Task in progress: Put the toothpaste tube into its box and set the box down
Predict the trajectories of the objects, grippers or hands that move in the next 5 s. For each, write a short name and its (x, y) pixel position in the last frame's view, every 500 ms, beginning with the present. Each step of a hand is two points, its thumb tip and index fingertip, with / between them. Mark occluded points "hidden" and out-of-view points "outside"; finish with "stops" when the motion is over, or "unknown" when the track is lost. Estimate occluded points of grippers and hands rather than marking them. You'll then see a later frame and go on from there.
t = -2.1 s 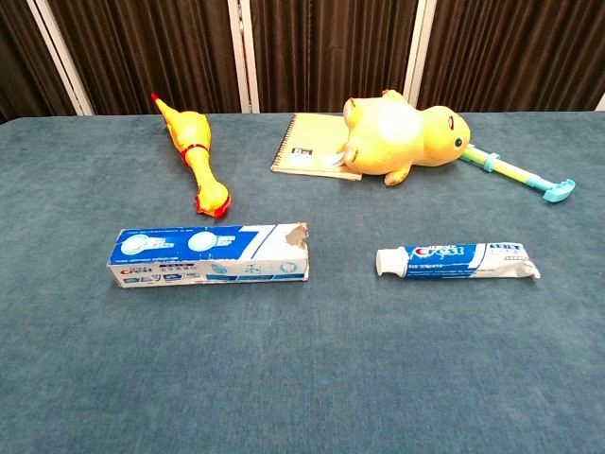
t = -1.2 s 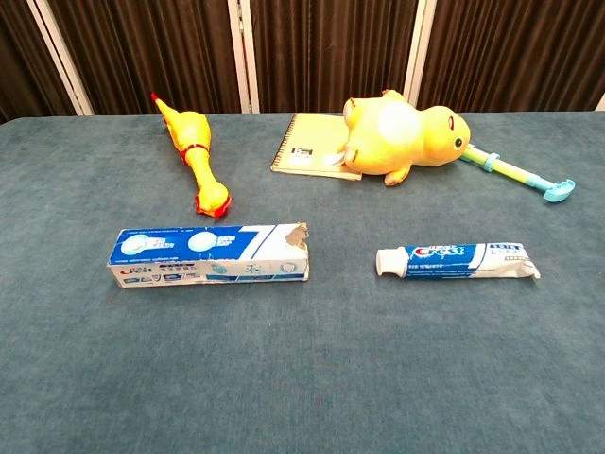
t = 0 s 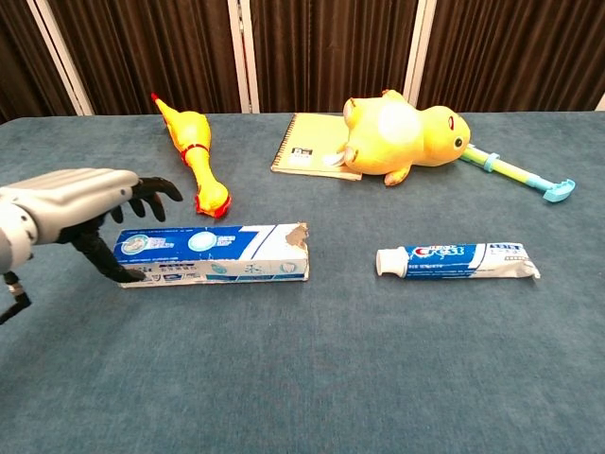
blue and white toothpaste box: (210, 255) (209, 254) (199, 235) (166, 166) (162, 120) (159, 115) (161, 111) (165, 110) (208, 113) (253, 131) (278, 119)
Crest toothpaste tube: (458, 261) (458, 261) (458, 261) (458, 261) (458, 261) (458, 261) (460, 255) (460, 230) (472, 77) hidden (490, 0)
left robot hand: (144, 276)/(181, 199) (169, 277)/(195, 219) (164, 263)/(182, 210) (123, 200)/(145, 139) (110, 163)/(131, 91) (109, 158)/(128, 86) (112, 156)/(129, 84) (116, 157)/(130, 82) (159, 165)/(169, 96) (206, 182)/(216, 115) (227, 172)/(237, 101)
right robot hand: outside outside outside outside (551, 281)/(497, 203) (497, 282)/(462, 235) (503, 264)/(487, 236) (506, 245)/(493, 217) (539, 99)/(518, 54) outside outside

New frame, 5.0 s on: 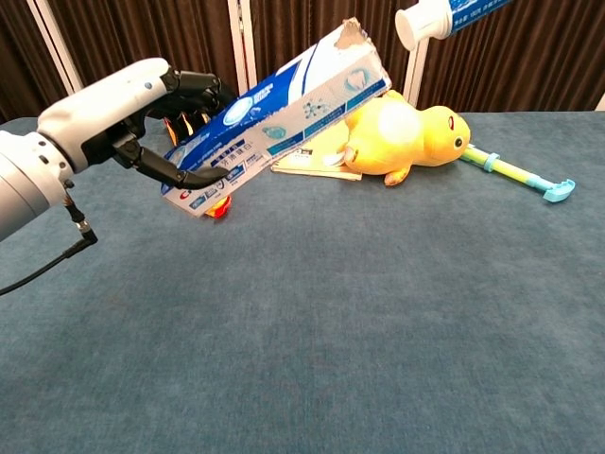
blue and white toothpaste box: (278, 119) (294, 105) (319, 100) (351, 91) (385, 78) (430, 70) (448, 50) (463, 31) (474, 27) (470, 5) (468, 0)
Crest toothpaste tube: (490, 0) (490, 0) (489, 0) (499, 0) (512, 0) hidden hidden hidden hidden hidden hidden
left robot hand: (227, 172)/(237, 101) (244, 159)/(253, 89) (268, 156)/(277, 86) (297, 150)/(305, 77) (330, 138)/(334, 67) (373, 133)/(377, 61) (389, 120)/(390, 48) (403, 105)/(402, 27) (413, 104)/(411, 22) (417, 59)/(406, 0) (434, 10)/(416, 0)

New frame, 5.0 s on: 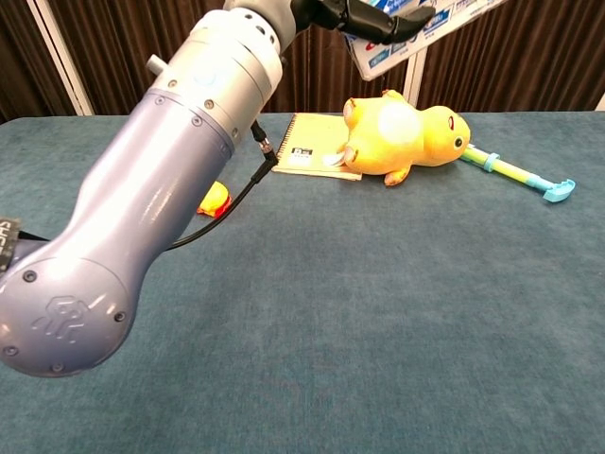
blue and white toothpaste box: (468, 0) (449, 0) (406, 0) hidden hidden hidden hidden hidden hidden (183, 45) (196, 152)
left robot hand: (434, 10)/(416, 0) (419, 3)/(397, 0) (383, 0)/(364, 0) outside outside outside outside outside outside (140, 56)/(140, 30) (143, 177)/(151, 116)

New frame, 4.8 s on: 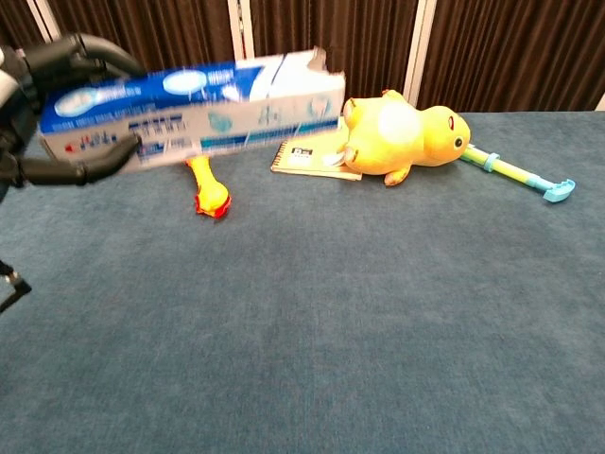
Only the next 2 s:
blue and white toothpaste box: (195, 112) (199, 214) (188, 270) (187, 289) (187, 289)
left robot hand: (138, 141)/(145, 74) (150, 232)/(162, 179) (146, 286)/(160, 236) (138, 344)/(156, 236) (70, 270)/(95, 141)

